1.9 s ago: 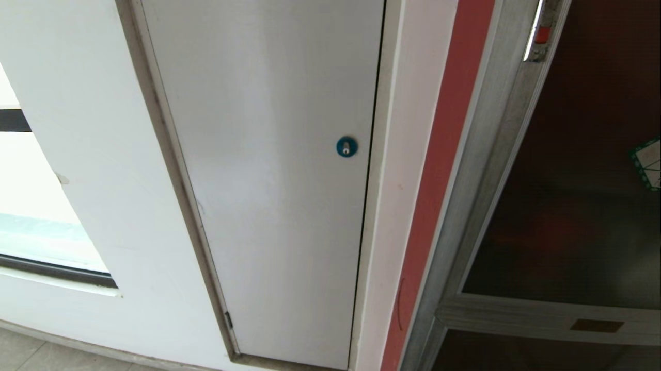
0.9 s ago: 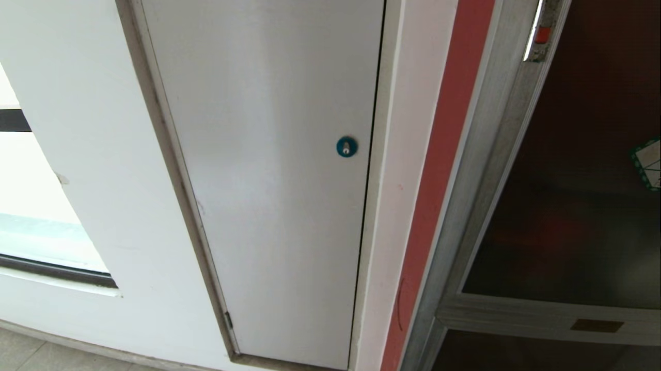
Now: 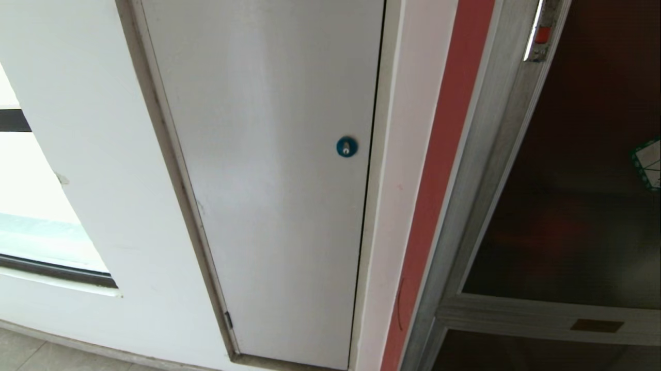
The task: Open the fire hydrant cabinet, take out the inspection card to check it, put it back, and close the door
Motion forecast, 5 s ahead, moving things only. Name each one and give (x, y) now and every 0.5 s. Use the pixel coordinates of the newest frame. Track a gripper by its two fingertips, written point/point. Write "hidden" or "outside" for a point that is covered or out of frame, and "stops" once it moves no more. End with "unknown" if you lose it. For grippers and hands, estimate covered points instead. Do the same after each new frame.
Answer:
right gripper: outside outside outside outside (641, 62)/(640, 71) (580, 69)/(580, 76) (572, 52)/(572, 59) (564, 36)/(564, 42) (553, 30)/(553, 36) (542, 37)/(542, 42) (547, 42)/(547, 47)

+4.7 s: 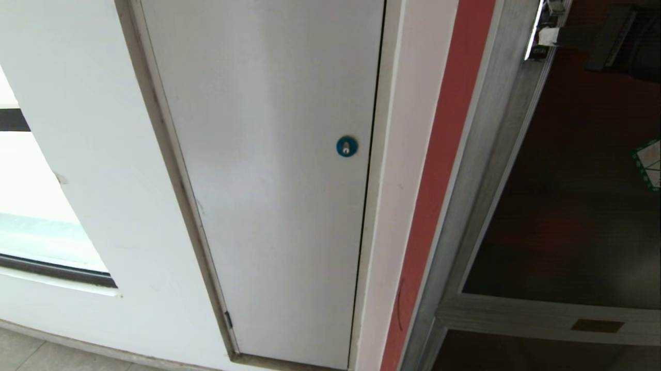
right gripper: (540, 35)/(540, 40) (552, 48)/(552, 54) (565, 61)/(565, 67) (579, 39)/(587, 38) (565, 27)/(598, 24) (546, 20)/(586, 18) (528, 15)/(568, 12) (520, 11)/(555, 8) (541, 5)/(547, 4) (549, 4)/(554, 4) (557, 2)/(561, 3)

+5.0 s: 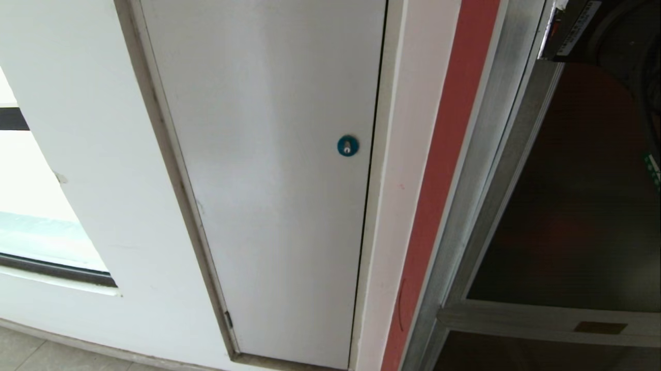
metal-framed glass cabinet door: (574, 180) (578, 186) (582, 192) stops
right gripper: (557, 2)/(561, 3) (575, 2)/(579, 4) (593, 2)/(597, 4) (586, 2)/(589, 6) (587, 10)/(588, 16) (625, 38)/(624, 46) outside outside outside outside outside

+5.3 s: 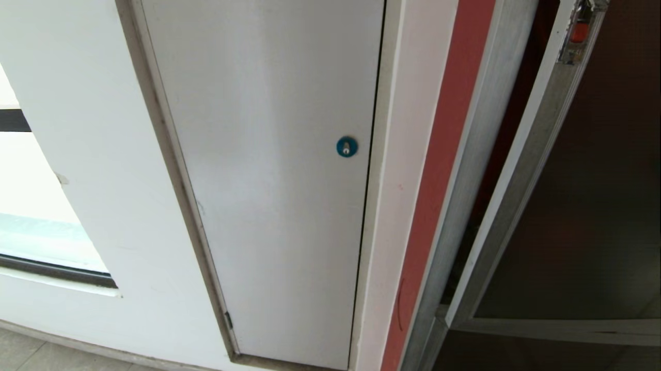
left gripper: outside outside outside outside outside outside outside (88, 306)/(85, 300) (233, 219)/(232, 215) (357, 184)/(356, 181) (429, 191)/(427, 189)

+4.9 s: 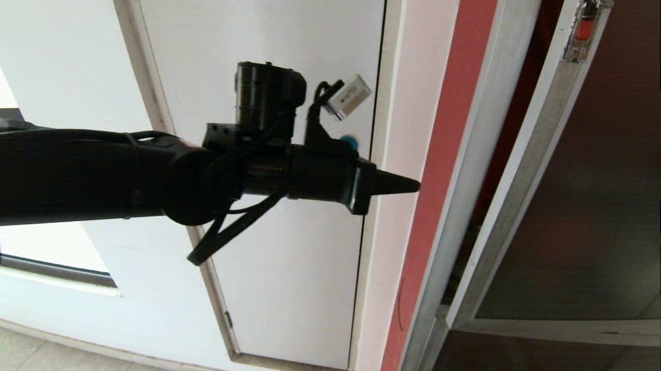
metal-framed glass cabinet door: (581, 192) (581, 192) (581, 192) (582, 192) (584, 196) (588, 208) (602, 249) (615, 290) (623, 314) hidden hidden
left gripper: (419, 187)/(417, 184) (454, 202)/(452, 200) (471, 202)/(469, 200) (475, 203)/(473, 201) (490, 209)/(487, 207) (511, 218)/(508, 216) (556, 242)/(552, 240) (601, 266)/(597, 263) (638, 294)/(634, 291) (659, 326)/(656, 321) (619, 318)/(616, 315)

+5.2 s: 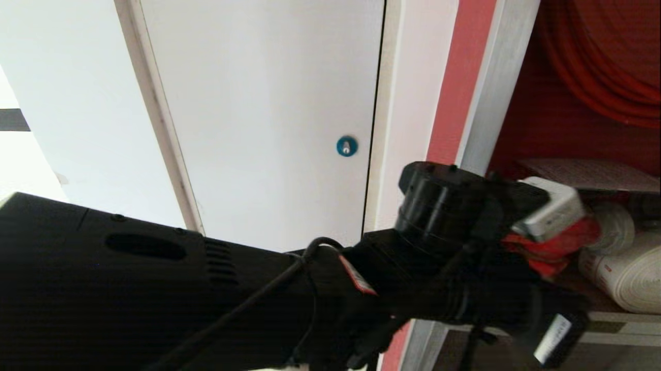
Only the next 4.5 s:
left gripper: (589, 306)/(585, 303) (413, 270)/(411, 267) (272, 241)/(270, 237) (118, 239)/(115, 234) (23, 244)/(18, 238) outside outside outside outside outside

